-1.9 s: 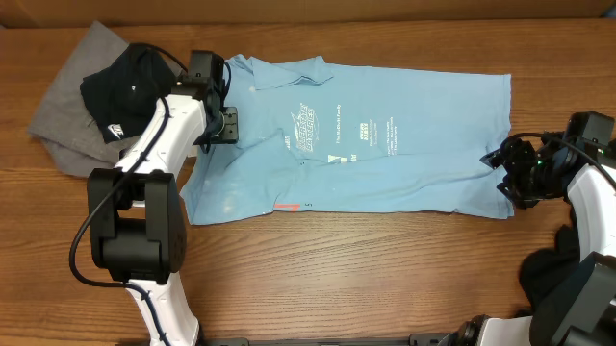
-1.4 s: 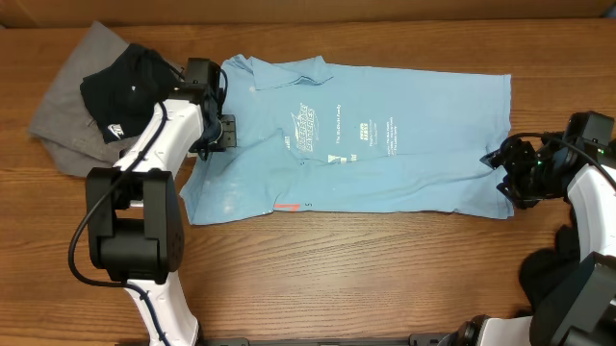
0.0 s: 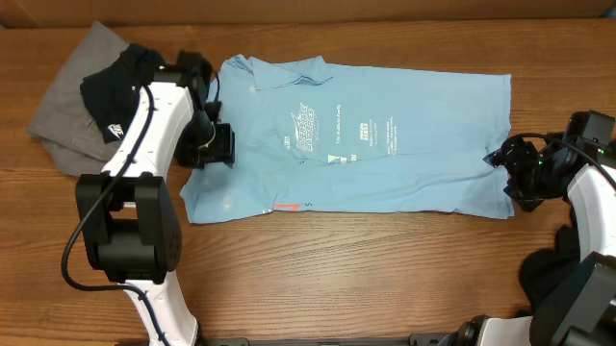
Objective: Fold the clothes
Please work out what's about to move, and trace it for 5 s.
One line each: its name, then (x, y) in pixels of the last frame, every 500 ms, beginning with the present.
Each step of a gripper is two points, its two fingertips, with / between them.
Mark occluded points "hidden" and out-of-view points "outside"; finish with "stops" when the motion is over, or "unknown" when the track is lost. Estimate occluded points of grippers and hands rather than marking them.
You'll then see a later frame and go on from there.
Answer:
light blue t-shirt: (351, 142) (349, 143) (344, 145) (332, 150) (332, 150) (330, 160) (328, 170) stops
robot's left gripper: (205, 172)/(231, 169) (217, 212)/(227, 210) (197, 214)/(197, 213) (186, 215)/(187, 214) (186, 215)/(187, 214) (179, 221)/(180, 221) (156, 232)/(176, 225) (199, 108)/(227, 108) (263, 96)/(289, 102) (278, 101)/(288, 103) (281, 89)/(281, 89)
robot's right gripper: (485, 160)/(505, 189) (486, 159)/(508, 190) (493, 173)/(513, 203) (478, 210)/(487, 222) (475, 214)/(483, 224) (501, 242)/(501, 242) (504, 234)/(513, 247) (521, 119)/(533, 134) (486, 109)/(503, 123) (488, 118)/(505, 133) (493, 112)/(512, 127)

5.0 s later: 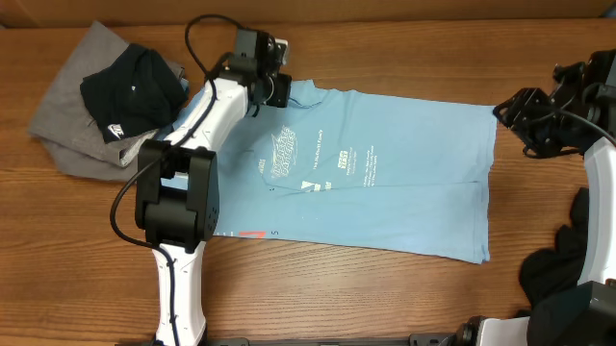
light blue t-shirt: (328, 170) (328, 170) (328, 170) (328, 170) (328, 169) (328, 169) (328, 170) (326, 175) (323, 183) (320, 190) (319, 193)
robot's left gripper: (281, 89)/(281, 89) (275, 80)/(295, 84) (292, 98)/(292, 98) (279, 75)/(279, 75) (266, 59)/(266, 59) (262, 73)/(262, 73) (259, 80)/(259, 80) (248, 87)/(249, 87) (231, 105)/(231, 105) (225, 122)/(226, 123) (232, 136)/(232, 136)
robot's right gripper: (493, 112)/(512, 127) (490, 114)/(508, 130) (485, 124)/(502, 140) (495, 97)/(513, 112) (488, 85)/(505, 98) (481, 105)/(500, 119) (486, 105)/(494, 110) (484, 117)/(484, 117) (499, 117)/(499, 117) (498, 170)/(498, 170) (496, 191)/(497, 191)

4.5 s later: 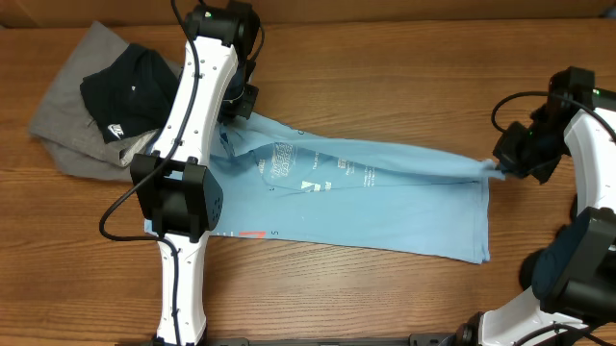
robot's left gripper: (225, 122)/(226, 123) (232, 136)/(232, 136) (226, 160)/(227, 160) (223, 180)/(225, 181) (224, 178)/(226, 178) (225, 177)/(227, 177) (225, 176)/(227, 176) (226, 175)/(227, 176) (225, 175)/(227, 175) (226, 152)/(242, 155) (235, 166)/(241, 167)
robot's right gripper: (498, 170)/(498, 170) (496, 191)/(497, 191) (489, 209)/(490, 210) (474, 203)/(495, 218) (482, 173)/(497, 185) (476, 174)/(489, 185) (482, 172)/(484, 174) (499, 184)/(499, 184) (515, 178)/(519, 182) (483, 165)/(497, 176) (490, 180)/(490, 180)

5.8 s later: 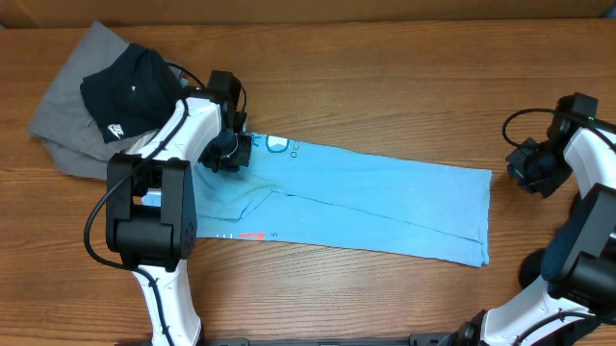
light blue t-shirt: (319, 199) (313, 202) (311, 200) (311, 200) (311, 200) (311, 200) (315, 199) (337, 194) stops
robot's left gripper: (230, 170)/(234, 170) (208, 155)/(225, 156) (181, 153)/(205, 151) (198, 181)/(218, 179) (203, 171)/(224, 168) (201, 170)/(223, 167) (200, 169)/(223, 166) (199, 169)/(223, 166) (201, 187)/(230, 183) (214, 210)/(236, 205) (222, 209)/(236, 205)
robot's right gripper: (511, 178)/(517, 183) (479, 169)/(485, 176) (481, 183)/(488, 191) (494, 180)/(507, 199) (468, 188)/(486, 206) (466, 194)/(476, 203) (466, 200)/(467, 200) (503, 172)/(518, 188) (508, 142)/(525, 162) (487, 129)/(507, 149) (487, 129)/(507, 149)

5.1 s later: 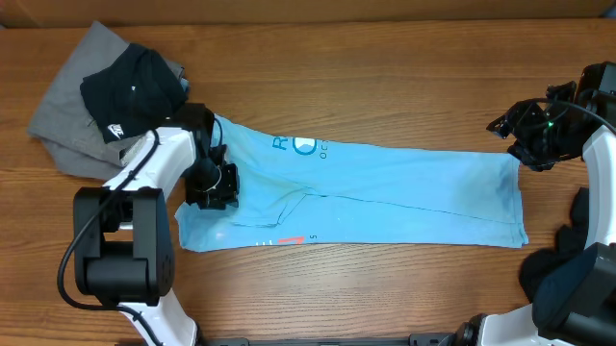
robot's left gripper: (226, 208)/(237, 205) (234, 204)/(235, 204) (231, 195)/(232, 195) (224, 204)/(230, 203) (209, 206)/(231, 203) (222, 222)/(224, 222) (221, 218)/(221, 218) (196, 220)/(240, 212) (192, 192)/(234, 183) (183, 191)/(225, 183) (175, 189)/(216, 182)

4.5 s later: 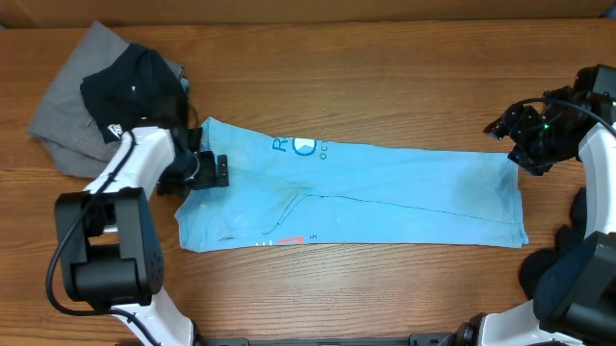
light blue t-shirt: (342, 193) (342, 193) (342, 193) (342, 193) (341, 193) (339, 192) (337, 192) (326, 191) (316, 192) stops
robot's left gripper: (183, 191)/(225, 183) (175, 189)/(216, 182) (190, 189)/(221, 185) (189, 191)/(223, 185) (165, 153)/(208, 149) stops
robot's right gripper: (484, 132)/(508, 155) (484, 130)/(508, 153) (484, 129)/(509, 153) (501, 146)/(528, 168) (506, 178)/(531, 200) (505, 192)/(508, 195) (498, 184)/(498, 184) (449, 158)/(449, 158) (402, 165)/(422, 174) (441, 168)/(452, 175) (405, 217)/(405, 217)

